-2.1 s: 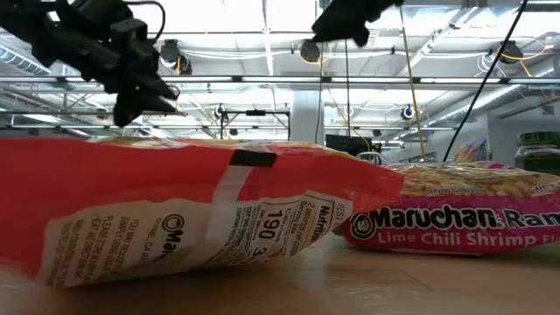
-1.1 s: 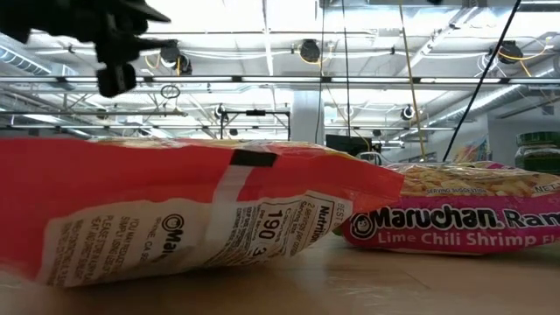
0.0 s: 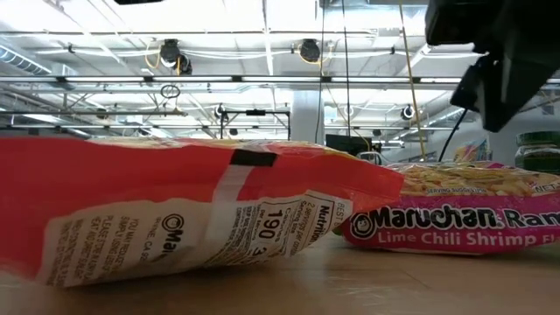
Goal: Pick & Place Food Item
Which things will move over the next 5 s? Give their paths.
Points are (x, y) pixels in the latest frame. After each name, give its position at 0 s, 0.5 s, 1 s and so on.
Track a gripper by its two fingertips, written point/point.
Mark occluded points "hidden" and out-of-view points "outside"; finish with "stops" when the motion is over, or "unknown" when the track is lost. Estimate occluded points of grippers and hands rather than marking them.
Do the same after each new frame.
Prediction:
robot's right gripper: (512, 110)/(495, 129) (522, 161)/(510, 181) (507, 177)/(498, 195) (494, 176)/(487, 193) (492, 178)/(488, 189) (475, 178)/(475, 178) (425, 148)/(425, 148) (432, 141)/(431, 162) (450, 147)/(450, 174) (452, 175)/(454, 199) (449, 181)/(451, 204)

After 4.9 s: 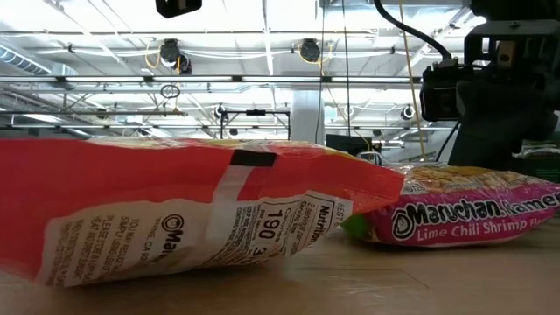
pink lime chili shrimp ramen packet: (455, 205) (451, 204) (434, 153) (406, 68) (398, 68) (407, 103) (425, 125) (434, 146) (441, 161) (442, 165) (444, 169)
robot's left gripper: outside outside outside outside (263, 11)/outside (268, 35)/(268, 21) (265, 45)/(263, 32) (265, 44)/(263, 31) stops
robot's right gripper: (452, 177)/(454, 201) (441, 189)/(443, 208) (434, 126)/(434, 126) outside (397, 45)/(397, 45) (401, 65)/(401, 65) (419, 101)/(419, 101) (432, 127)/(432, 127) (433, 137)/(433, 137) (436, 150)/(436, 150) (436, 150)/(438, 150)

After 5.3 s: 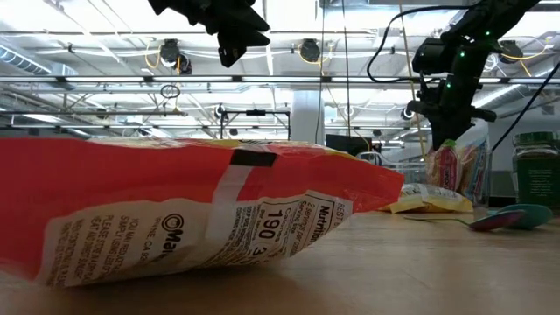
robot's left gripper: (268, 42)/(267, 29) (268, 42)/(267, 29) (268, 42)/(267, 29) (271, 37)/(270, 24) (271, 36)/(270, 22) (241, 36)/(239, 21) (140, 51)/(138, 39) (39, 45)/(32, 32) outside outside outside
robot's right gripper: (435, 150)/(440, 150) (435, 146)/(440, 147) (437, 132)/(442, 133) (406, 121)/(410, 122) (361, 107)/(365, 111) (329, 14)/(328, 22) (321, 27)/(321, 32) (325, 40)/(325, 46) (350, 73)/(350, 81) (357, 88)/(357, 96) (350, 87)/(351, 94)

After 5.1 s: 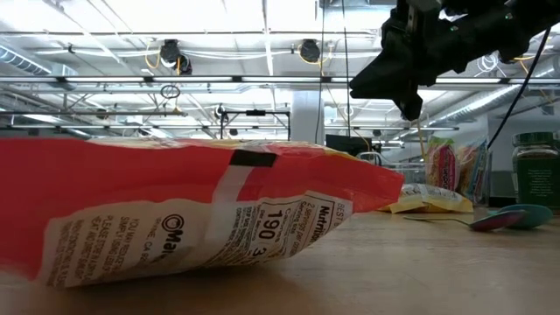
dark red roast beef ramen packet: hidden hidden hidden hidden hidden (2, 153) (44, 102) (102, 61) (211, 61) (253, 56) (269, 53)
robot's left gripper: outside outside outside outside outside outside outside (94, 22)/(94, 22) (198, 30)/(198, 30) (248, 23)/(248, 23) (269, 17)/(269, 17)
robot's right gripper: (350, 87)/(351, 94) (350, 88)/(351, 95) (348, 91)/(350, 98) (348, 92)/(349, 99) (349, 94)/(350, 101) (349, 94)/(350, 101) (336, 39)/(335, 48) outside outside/(276, 5) outside/(273, 9) outside/(277, 20)

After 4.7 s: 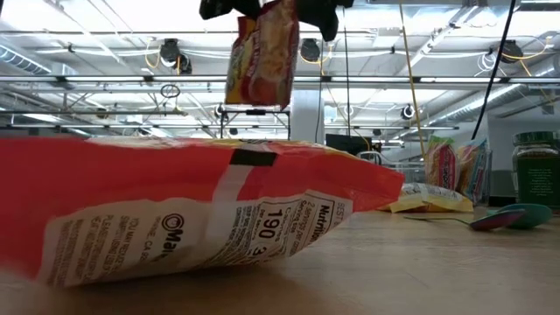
dark red roast beef ramen packet: (263, 54) (274, 53) (271, 55) (273, 53) (274, 53) (295, 58) (349, 68) (388, 83) (405, 118) (409, 141) (409, 149)
robot's left gripper: (259, 22)/(259, 22) (269, 17)/(269, 17) (269, 16)/(269, 16) (269, 17)/(270, 15) (281, 8)/outside outside outside outside (206, 8)/outside (212, 31)/(213, 16) (226, 21)/(228, 5)
robot's right gripper: outside/(274, 9) outside/(277, 22) (279, 18)/(279, 19) (279, 19)/(279, 19) (279, 22)/(279, 22) (295, 27)/(295, 27) (353, 42)/(353, 42) (386, 64)/(386, 64) (405, 94)/(405, 94) (408, 119)/(408, 119) (409, 131)/(409, 131)

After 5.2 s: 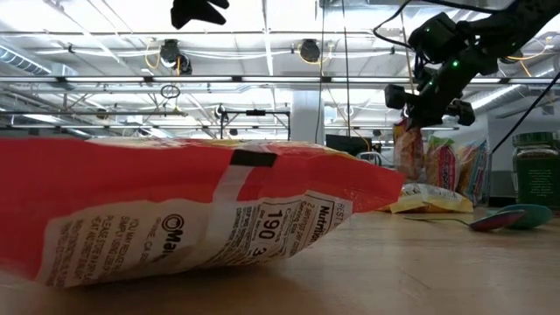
dark red roast beef ramen packet: (409, 151) (413, 163) (414, 168) stops
robot's left gripper: (226, 23)/(229, 7) (226, 24)/(229, 9) (226, 24)/(229, 9) (226, 24)/(230, 8) (226, 24)/(229, 8) (224, 28)/(226, 14) (193, 15)/outside (120, 26)/outside (87, 36)/(96, 18) (50, 33)/(79, 21) (24, 76)/(63, 73)
robot's right gripper: (406, 129)/(406, 129) (412, 143)/(412, 143) (414, 149)/(414, 149) (413, 149)/(414, 149) (409, 138)/(418, 140) (389, 90)/(395, 96) (357, 43)/(358, 54) (319, 37)/(321, 51) outside/(300, 9) outside (371, 12)/(367, 25)

